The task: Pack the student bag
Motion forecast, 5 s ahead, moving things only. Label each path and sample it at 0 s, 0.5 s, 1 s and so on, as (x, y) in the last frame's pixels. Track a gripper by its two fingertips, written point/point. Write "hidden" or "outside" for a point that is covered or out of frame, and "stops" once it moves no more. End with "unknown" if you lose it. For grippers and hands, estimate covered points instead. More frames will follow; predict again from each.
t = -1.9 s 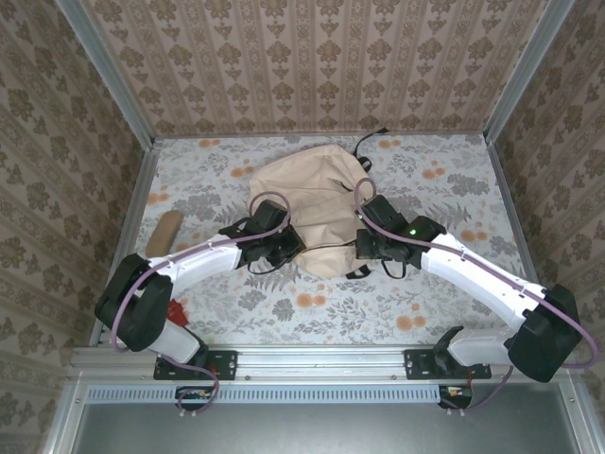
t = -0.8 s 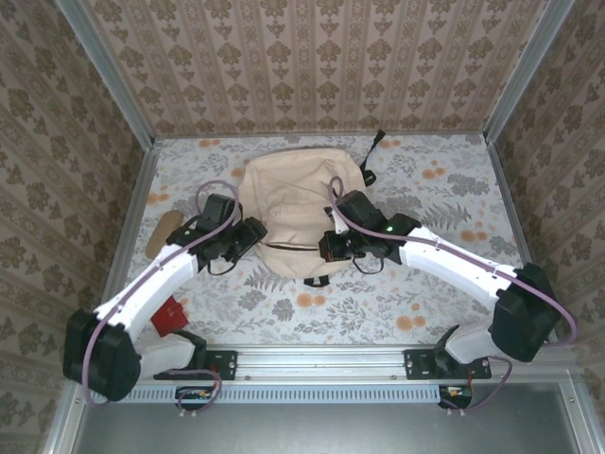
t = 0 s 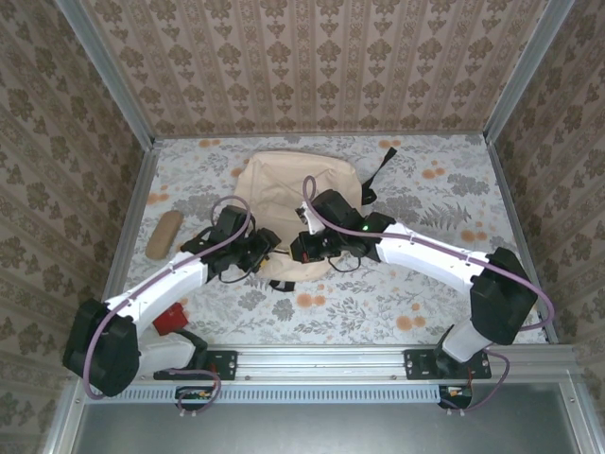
beige backpack: (297, 213) (296, 213) (295, 212) (289, 212) (284, 213) stops
robot's left gripper: (267, 256)/(277, 243) (268, 254)/(270, 253) (264, 253)/(266, 252) (253, 250)/(255, 249) (230, 257)/(245, 241) (261, 263)/(275, 243) (273, 262)/(274, 261) (274, 273)/(275, 272) (273, 271)/(274, 270) (260, 268)/(276, 257) (281, 250)/(300, 249)
robot's right gripper: (291, 254)/(292, 254) (326, 250)/(327, 250) (347, 239)/(347, 239) (341, 232)/(342, 232) (307, 247)/(308, 247) (307, 254)/(308, 254) (323, 250)/(324, 250) (334, 241)/(334, 241) (336, 237)/(337, 236) (326, 237)/(326, 237) (326, 244)/(326, 244)

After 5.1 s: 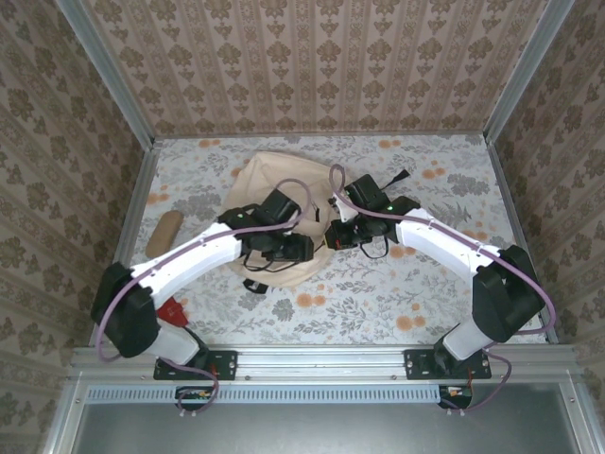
beige backpack: (284, 217) (283, 217) (283, 217) (283, 217) (303, 225) (322, 232) stops
robot's left gripper: (289, 254)/(308, 254) (306, 258)/(314, 260) (309, 271)/(310, 271) (309, 272)/(312, 273) (296, 241)/(316, 243) (298, 228)/(319, 228) (342, 215)/(355, 214) (350, 216)/(362, 215) (353, 218)/(363, 217) (358, 219)/(358, 219) (353, 211)/(353, 211)
robot's right gripper: (327, 242)/(328, 242) (332, 240)/(332, 240) (332, 238)/(332, 238) (339, 229)/(339, 229) (370, 230)/(371, 230) (387, 234)/(410, 238) (386, 222)/(412, 233) (388, 230)/(412, 243) (388, 230)/(411, 243) (387, 230)/(411, 243) (376, 223)/(394, 235)

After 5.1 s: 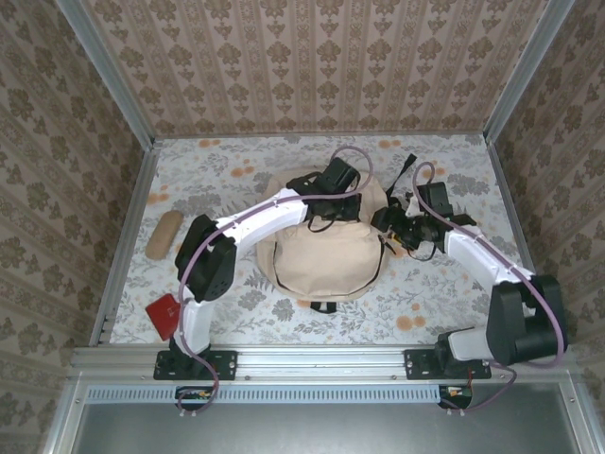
brown glasses case: (164, 235) (164, 235) (164, 235) (164, 235) (164, 235) (164, 235) (164, 235) (165, 235) (165, 235) (191, 230) (224, 238)
robot's left gripper: (353, 212)/(353, 212) (353, 213)/(353, 213) (342, 214)/(342, 214) (308, 215)/(308, 215) (277, 217)/(277, 217) (252, 219)/(277, 215) (182, 240)/(212, 226) (143, 243)/(171, 225) (149, 244)/(176, 226) (174, 236)/(202, 223) (210, 242)/(239, 235)
robot's right gripper: (373, 223)/(389, 235) (365, 217)/(372, 224) (368, 220)/(369, 220) (372, 220)/(373, 221) (374, 220)/(374, 221) (382, 219)/(383, 220) (367, 210)/(393, 220) (361, 217)/(389, 225) (358, 223)/(387, 230) (356, 224)/(385, 231) (354, 226)/(384, 233)

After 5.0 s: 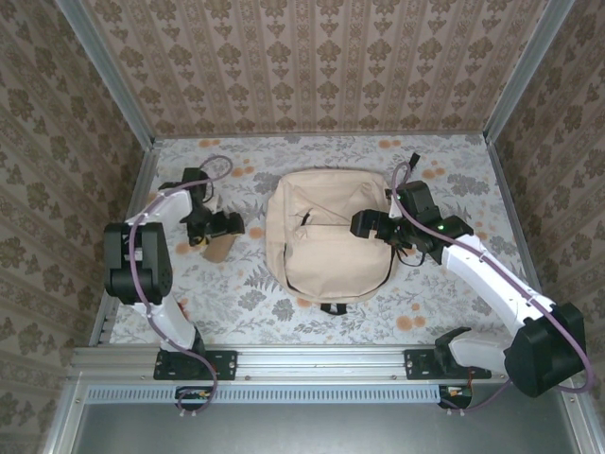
brown glasses case: (224, 238) (230, 236) (236, 232) (266, 214) (292, 224) (317, 234) (351, 223) (371, 221) (381, 228) stops
robot's left gripper: (209, 242)/(238, 234) (217, 240)/(245, 238) (224, 240)/(241, 237) (267, 216)/(285, 220) (309, 227)/(323, 238) (316, 229)/(327, 242) (309, 221)/(329, 238) (308, 213)/(329, 213) (320, 215)/(331, 210) (324, 215)/(331, 210) (327, 206)/(327, 206)
robot's right gripper: (354, 226)/(384, 233) (353, 226)/(383, 233) (354, 226)/(383, 233) (345, 216)/(371, 225) (332, 209)/(349, 217) (328, 211)/(337, 218) (347, 207)/(352, 211) (394, 205)/(401, 209) (397, 213)/(404, 218) stops

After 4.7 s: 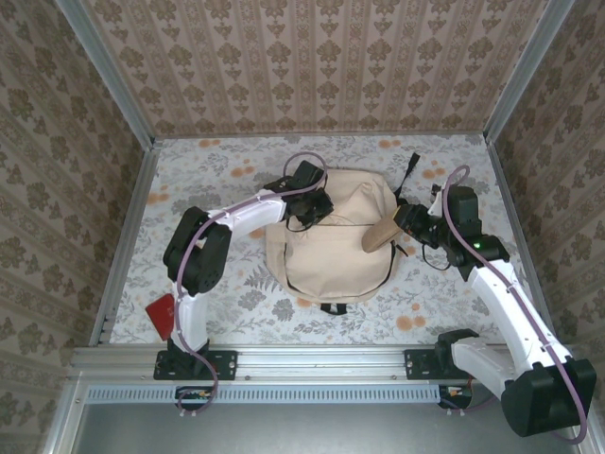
beige backpack: (332, 236) (332, 236) (325, 245) (325, 244) stops
brown glasses case: (385, 231) (379, 226) (357, 236) (347, 233) (338, 231) (330, 235) (327, 235) (323, 235) (318, 236) stops
robot's left gripper: (327, 213)/(328, 212) (325, 202)/(325, 202) (318, 208)/(318, 208) (321, 202)/(321, 202) (318, 200)/(318, 200) (311, 201)/(311, 201) stops
robot's right gripper: (397, 214)/(403, 219) (395, 212)/(399, 217) (372, 221)/(377, 227) (363, 220)/(367, 225) (355, 221)/(359, 227) (337, 232)/(349, 245) (343, 238)/(368, 246) (338, 244)/(358, 245) (320, 249)/(334, 250) (324, 244)/(348, 242) (316, 251)/(339, 240)

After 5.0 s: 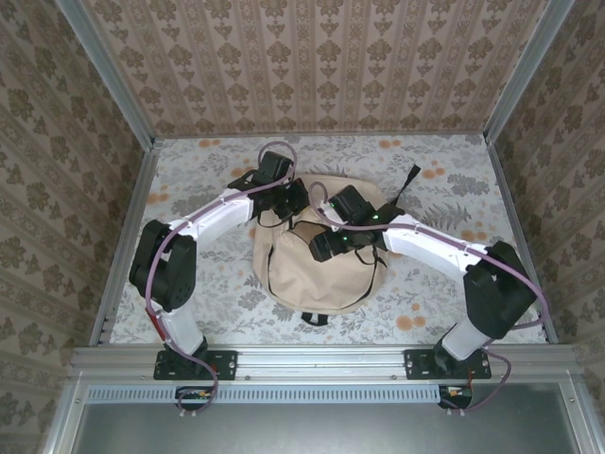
brown glasses case: (316, 236) (322, 236) (327, 237) (330, 237) (331, 237) (332, 236) hidden hidden hidden hidden hidden
robot's left gripper: (309, 204)/(309, 204) (309, 204)/(309, 204) (310, 204)/(310, 204) (310, 204)/(310, 204) (311, 204)/(311, 204) (311, 204)/(311, 204) (311, 204)/(311, 204) (310, 204)/(310, 204) (299, 209)/(311, 199) (221, 250)/(245, 232) (162, 303)/(185, 274)
robot's right gripper: (316, 251)/(339, 240) (320, 247)/(337, 239) (322, 240)/(343, 236) (331, 241)/(346, 242) (328, 242)/(334, 243) (334, 228)/(340, 229) (322, 241)/(323, 241) (329, 221)/(330, 221) (331, 218)/(346, 222) (341, 228)/(373, 230) (338, 226)/(370, 228)

